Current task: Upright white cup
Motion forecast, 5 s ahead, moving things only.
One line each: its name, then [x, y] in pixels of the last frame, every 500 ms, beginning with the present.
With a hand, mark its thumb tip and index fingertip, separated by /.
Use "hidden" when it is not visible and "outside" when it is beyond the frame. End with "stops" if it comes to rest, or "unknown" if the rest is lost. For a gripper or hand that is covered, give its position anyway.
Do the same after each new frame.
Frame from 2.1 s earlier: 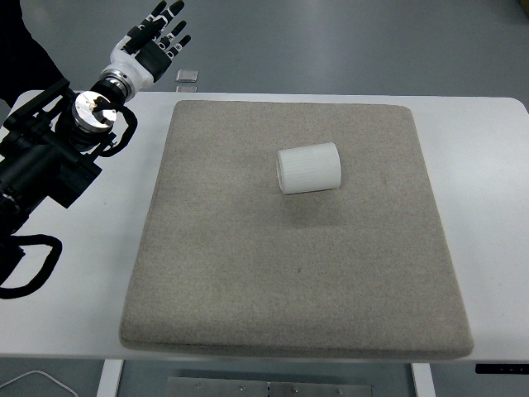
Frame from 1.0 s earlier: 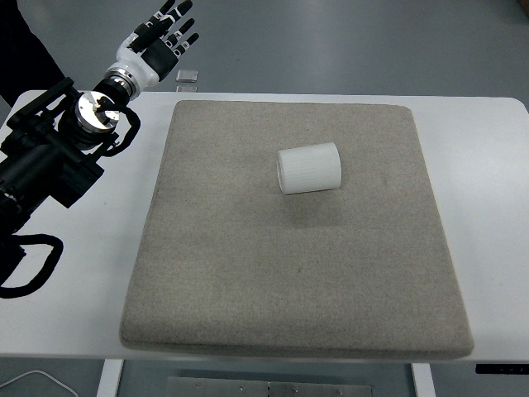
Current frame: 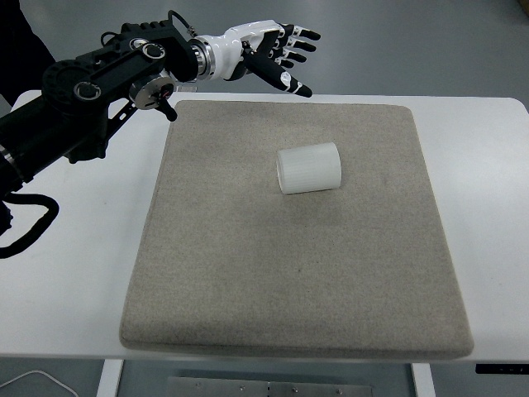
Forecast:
black and white robot hand: [310, 94]/[320, 37] [298, 145]/[325, 93] [298, 165]/[329, 116] [299, 176]/[330, 129] [302, 184]/[332, 138] [299, 188]/[329, 144] [298, 186]/[326, 142] [307, 184]/[336, 138] [308, 191]/[338, 146] [314, 193]/[343, 153] [321, 183]/[348, 143]

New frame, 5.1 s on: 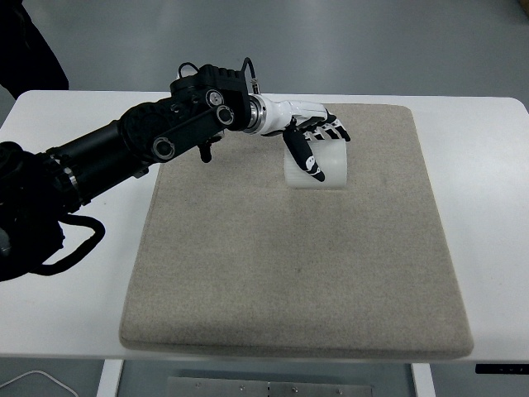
white cup: [316, 164] [314, 117] [266, 96] [225, 102] [211, 128] [221, 146] [230, 153] [225, 147] [224, 140] [210, 151] [207, 154]
black and white robot hand: [322, 180]/[349, 141] [319, 129]/[339, 82] [265, 106]/[279, 52] [222, 110]/[228, 57] [208, 135]/[214, 86] [219, 152]/[225, 105] [227, 159]/[233, 112] [223, 153]/[227, 107] [221, 147]/[223, 100] [219, 142]/[220, 93] [193, 98]/[188, 47]

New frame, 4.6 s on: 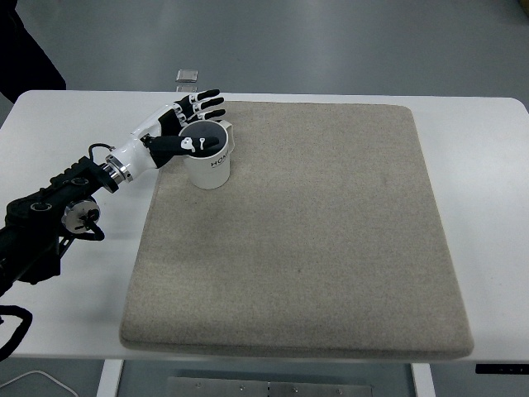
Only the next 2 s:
black and white robot hand: [218, 141]/[219, 92] [188, 87]/[180, 36] [157, 29]/[137, 10] [133, 21]/[107, 3] [145, 53]/[124, 35]

